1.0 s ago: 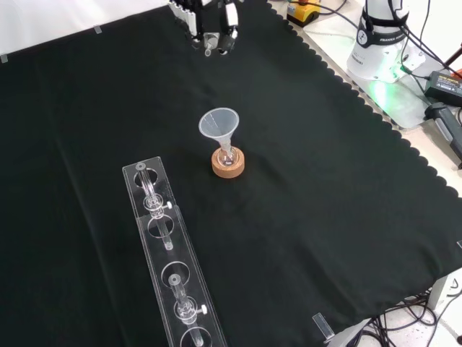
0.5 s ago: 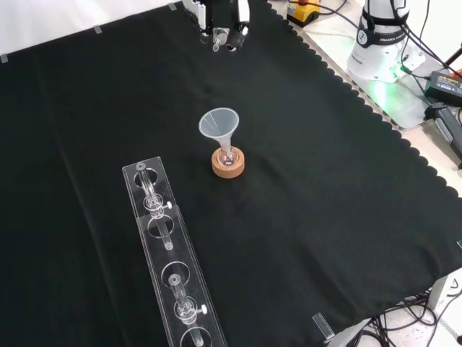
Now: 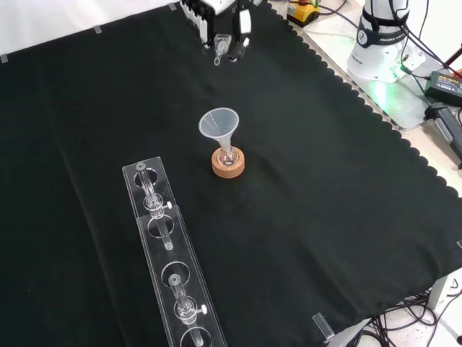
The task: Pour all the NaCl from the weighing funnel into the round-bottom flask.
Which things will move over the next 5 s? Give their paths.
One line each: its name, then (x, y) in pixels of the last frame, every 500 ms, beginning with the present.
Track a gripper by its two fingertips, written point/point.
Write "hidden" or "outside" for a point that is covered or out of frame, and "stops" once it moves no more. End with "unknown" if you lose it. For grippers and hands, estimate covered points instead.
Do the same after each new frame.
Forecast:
glass weighing funnel: (222, 46) (219, 70) (216, 83) (215, 84) (216, 89) (215, 90) (216, 88) (217, 90) hidden hidden hidden
robot gripper: (209, 49)/(235, 58) (206, 73)/(231, 80) (203, 86)/(229, 93) (202, 88)/(227, 95) (203, 94)/(227, 99) (202, 93)/(227, 99) (203, 91)/(227, 97) (204, 93)/(229, 98) (204, 95)/(229, 100) (204, 98)/(229, 103) (205, 102)/(230, 107)

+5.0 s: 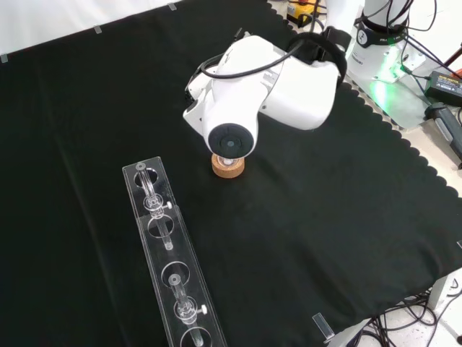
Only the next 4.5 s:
glass weighing funnel: hidden hidden hidden hidden hidden hidden hidden hidden (226, 50) (224, 18)
robot gripper: (205, 102)/(230, 107) (206, 102)/(230, 107) (206, 102)/(231, 107) (206, 106)/(231, 111) (208, 103)/(232, 109) (209, 96)/(234, 103) (212, 100)/(236, 107) (214, 82)/(238, 90) (214, 50)/(239, 59) (212, 20)/(236, 30)

